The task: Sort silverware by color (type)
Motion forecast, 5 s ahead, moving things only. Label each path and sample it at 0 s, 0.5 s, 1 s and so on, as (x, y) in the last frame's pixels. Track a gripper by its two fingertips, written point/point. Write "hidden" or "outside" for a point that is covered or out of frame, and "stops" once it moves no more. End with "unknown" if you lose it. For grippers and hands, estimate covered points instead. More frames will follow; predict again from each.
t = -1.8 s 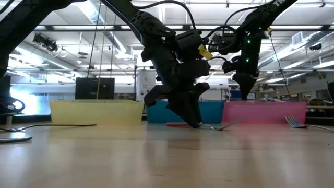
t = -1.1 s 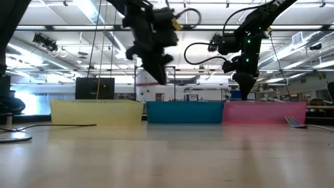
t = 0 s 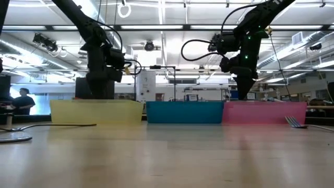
slim dark fork: (46, 126) (46, 126) (46, 126) (46, 126) (46, 126) (50, 124) (69, 111) (88, 99) (111, 93) (137, 91) (163, 90)
robot's left gripper: (101, 107)/(101, 107) (103, 110)/(102, 109) (105, 93)/(106, 89) (81, 94)/(82, 89) (53, 112)/(55, 111) (44, 125)/(47, 125) (38, 131)/(39, 131) (70, 114)/(70, 114) (144, 67)/(144, 67) (163, 66)/(163, 66) (175, 81)/(175, 81)
robot's right gripper: (240, 99)/(241, 99) (235, 98)/(237, 98) (202, 81)/(202, 83) (201, 79)/(201, 81) (200, 77)/(200, 79) (199, 74)/(199, 77) (199, 74)/(199, 76) (199, 74)/(199, 76) (190, 66)/(191, 70) (196, 44)/(197, 46) (205, 53)/(207, 53)

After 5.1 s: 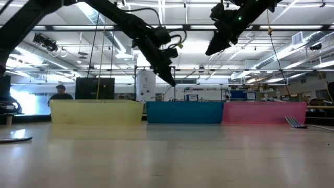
slim dark fork: (168, 90) (173, 97) (183, 100) (185, 99) hidden hidden hidden hidden hidden hidden hidden
silver fork: (312, 125) (312, 125) (312, 125) (312, 125) (312, 125) (312, 125) (312, 125) (312, 125) (313, 126) (308, 125) (293, 97)
robot's left gripper: (175, 85)/(175, 85) (172, 100)/(172, 100) (182, 100)/(182, 100) (184, 99)/(183, 100) (184, 99)/(183, 99) (175, 82)/(174, 81) (173, 76)/(172, 75) (176, 74)/(175, 73) (175, 74)/(174, 74) (171, 76)/(170, 76) (153, 83)/(152, 82)
robot's right gripper: (206, 54)/(208, 54) (211, 61)/(213, 61) (212, 62)/(214, 62) (212, 62)/(214, 63) (212, 62)/(214, 63) (245, 77)/(250, 79) (290, 94)/(299, 95) (316, 121)/(328, 122) (319, 133)/(329, 132) (321, 132)/(322, 132) (298, 95)/(299, 95)

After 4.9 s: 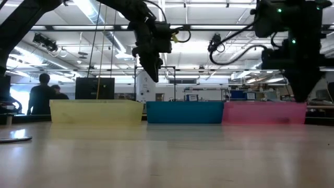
silver fork: (299, 101) (269, 79) (253, 93) hidden hidden hidden hidden hidden hidden hidden hidden
robot's left gripper: (158, 81)/(157, 81) (146, 83)/(145, 83) (146, 83)/(145, 82) (147, 83)/(146, 82) (150, 83)/(150, 82) (155, 82)/(155, 82) (154, 83)/(154, 81) (124, 74)/(123, 71) (99, 74)/(99, 70) (57, 97)/(57, 93) outside
robot's right gripper: (304, 105)/(305, 104) (269, 78)/(269, 78) (251, 93)/(251, 93) (254, 113)/(254, 112) (256, 115)/(256, 114) (249, 105)/(249, 104) (248, 102)/(249, 100) (252, 102)/(253, 100) (252, 102)/(253, 101) (254, 102)/(256, 101) (256, 102)/(257, 101)

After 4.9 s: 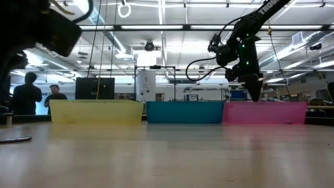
wide-handled dark fork: (15, 140) (15, 140) (14, 140) (21, 135) (56, 115) (92, 101) (127, 87) (152, 73) (167, 70) (175, 83) (178, 100)
robot's left gripper: outside outside outside outside (52, 113)/(52, 113) (84, 110)/(84, 110) (134, 84)/(134, 84) (157, 69)/(157, 69) (171, 62)/(171, 62) (178, 73)/(178, 73) (179, 99)/(179, 99)
robot's right gripper: (255, 102)/(256, 101) (256, 102)/(257, 101) (255, 102)/(256, 101) (255, 102)/(256, 101) (254, 102)/(255, 102) (254, 102)/(255, 102) (251, 102)/(253, 102) (235, 101)/(238, 100) (231, 88)/(234, 88) (232, 86)/(235, 85) (229, 83)/(232, 82)

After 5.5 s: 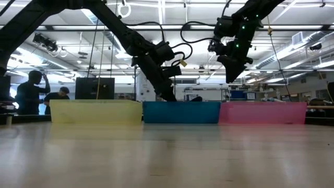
silver utensil: hidden hidden hidden hidden hidden hidden hidden hidden hidden (320, 79) (290, 70)
robot's left gripper: (178, 106)/(178, 106) (179, 110)/(179, 110) (179, 109)/(180, 110) (179, 92)/(179, 92) (175, 80)/(174, 78) (171, 76)/(169, 74) (170, 70)/(168, 68) (170, 69)/(167, 66) (155, 72)/(152, 69) (155, 80)/(153, 78) (154, 85)/(153, 84)
robot's right gripper: (227, 83)/(230, 82) (227, 83)/(230, 82) (229, 83)/(232, 83) (249, 71)/(253, 72) (317, 70)/(323, 73) outside outside outside outside outside (292, 69)/(292, 69)

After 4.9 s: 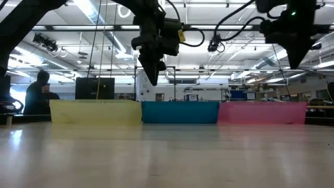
silver utensil: (296, 69) (273, 85) (255, 101) hidden hidden hidden hidden hidden hidden hidden hidden
robot's left gripper: (154, 85)/(153, 83) (151, 87)/(150, 86) (149, 88)/(147, 87) (147, 88)/(146, 87) (143, 79)/(142, 77) (131, 42)/(130, 41) (103, 40)/(102, 38) (99, 52)/(98, 51) (94, 68)/(93, 67) (89, 85)/(87, 84) (87, 89)/(85, 88)
robot's right gripper: (298, 69)/(298, 69) (256, 80)/(256, 80) (256, 105)/(256, 105) (257, 113)/(258, 113) (248, 105)/(249, 104) (224, 47)/(226, 48) (238, 10)/(239, 13) (245, 40)/(245, 42) (249, 59)/(248, 61) (254, 72)/(252, 74) (254, 77)/(253, 79)

